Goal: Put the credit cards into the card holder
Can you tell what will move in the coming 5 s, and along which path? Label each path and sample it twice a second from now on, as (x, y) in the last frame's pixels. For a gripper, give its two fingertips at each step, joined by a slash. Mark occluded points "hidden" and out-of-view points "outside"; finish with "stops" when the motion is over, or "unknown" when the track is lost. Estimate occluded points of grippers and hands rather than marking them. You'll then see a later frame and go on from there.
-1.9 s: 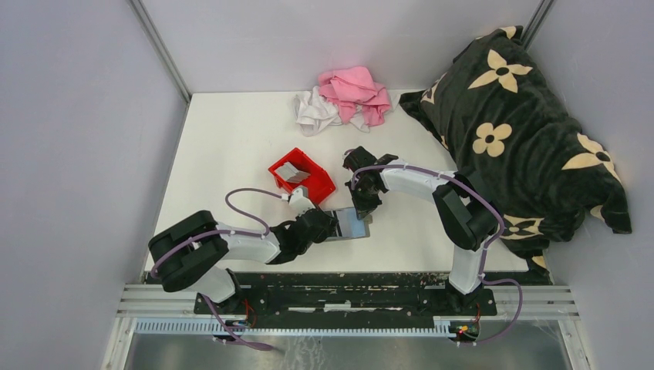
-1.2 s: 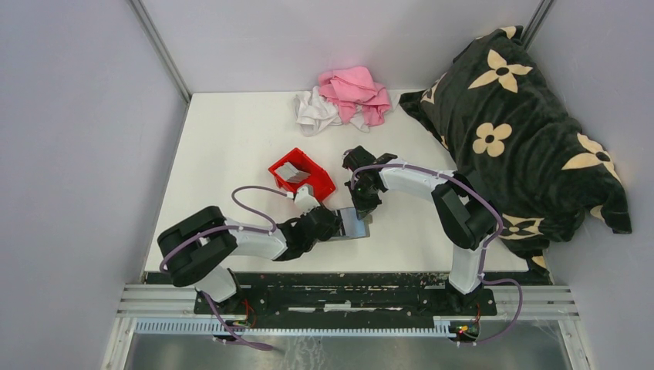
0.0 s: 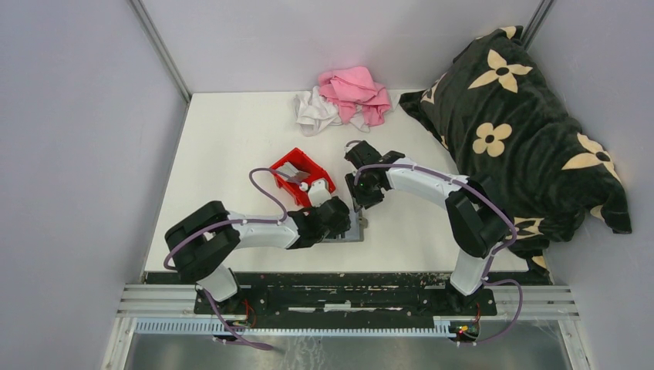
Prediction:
grey folding card holder: (338, 227) (335, 227) (334, 227) (335, 227) (335, 227) (334, 226) (335, 226) (336, 226) (339, 226) (349, 227) (358, 227)
robot's left gripper: (338, 224)/(349, 220) (331, 219)/(342, 215) (299, 229)/(312, 223) (294, 236)/(307, 229) (300, 234)/(311, 227) (305, 232)/(314, 227) (304, 234)/(315, 228) (310, 232)/(321, 225) (318, 228)/(329, 222) (331, 219)/(340, 214) (344, 217)/(354, 212)
robot's right gripper: (356, 209)/(364, 207) (358, 213)/(367, 211) (355, 220)/(373, 216) (353, 228)/(371, 227) (345, 230)/(361, 231) (342, 229)/(354, 232) (350, 232)/(350, 232) (352, 233)/(352, 233) (353, 234)/(353, 234) (355, 233)/(363, 236) (366, 231)/(378, 232)

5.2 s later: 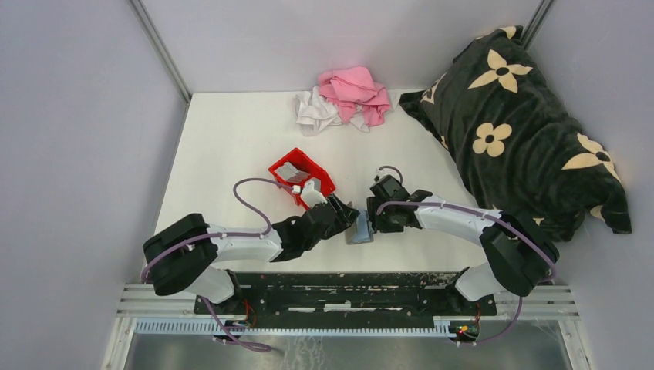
robot's left gripper: (348, 216)/(358, 211) (349, 218)/(359, 213) (349, 220)/(359, 216) (355, 216)/(365, 213) (357, 217)/(368, 213) (361, 216)/(372, 213) (360, 221)/(371, 218) (362, 224)/(368, 223) (366, 227)/(370, 226) stops
robot's right gripper: (369, 231)/(383, 230) (370, 225)/(385, 222) (373, 218)/(389, 216) (375, 216)/(390, 213) (376, 214)/(391, 212) (380, 214)/(393, 212) (382, 214)/(396, 213) (384, 214)/(396, 213) (385, 213)/(396, 213) (385, 209)/(395, 209) (384, 208)/(391, 208)

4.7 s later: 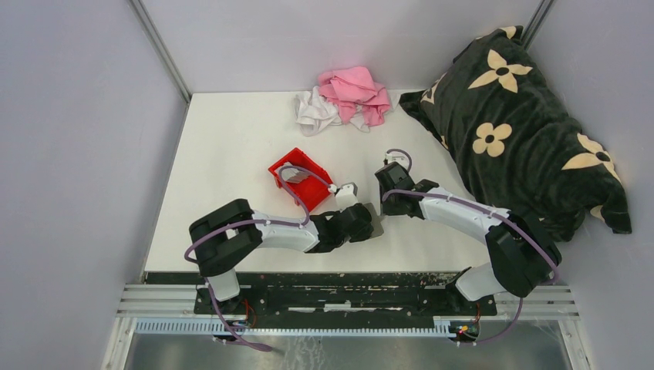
robot's left gripper: (368, 229)/(371, 228) (368, 229)/(371, 228) (368, 229)/(371, 228) (369, 229)/(372, 228) (369, 228)/(372, 228) (370, 228)/(373, 227) (370, 227)/(375, 227) (362, 228)/(371, 227) (358, 223)/(368, 221) (341, 227)/(351, 225) (341, 229)/(351, 227)
robot's right gripper: (385, 209)/(394, 208) (384, 208)/(389, 208) (382, 205)/(385, 205) (383, 209)/(385, 209) (383, 208)/(384, 208) (382, 209)/(383, 209) (381, 209)/(381, 209) (379, 210)/(379, 210) (376, 208)/(376, 208) (372, 208)/(372, 208) (368, 210)/(368, 210)

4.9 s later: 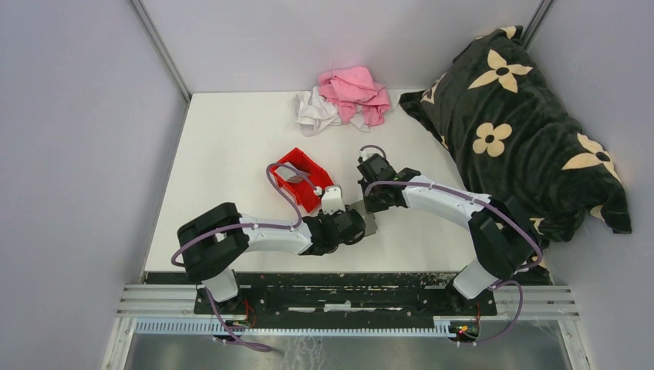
robot's left gripper: (341, 229)/(351, 227) (342, 228)/(352, 227) (344, 228)/(355, 226) (347, 227)/(357, 225) (347, 227)/(357, 225) (347, 227)/(357, 225) (348, 226)/(356, 225) (350, 227)/(356, 226) (349, 228)/(356, 226) (334, 212)/(346, 209) (284, 203)/(312, 195)
robot's right gripper: (368, 210)/(368, 210) (364, 214)/(364, 214) (367, 214)/(367, 214) (366, 212)/(366, 212) (365, 212)/(365, 212) (365, 212)/(365, 212) (365, 212)/(365, 212) (362, 214)/(362, 214) (355, 216)/(360, 214) (346, 203)/(363, 197) (378, 184)/(408, 179)

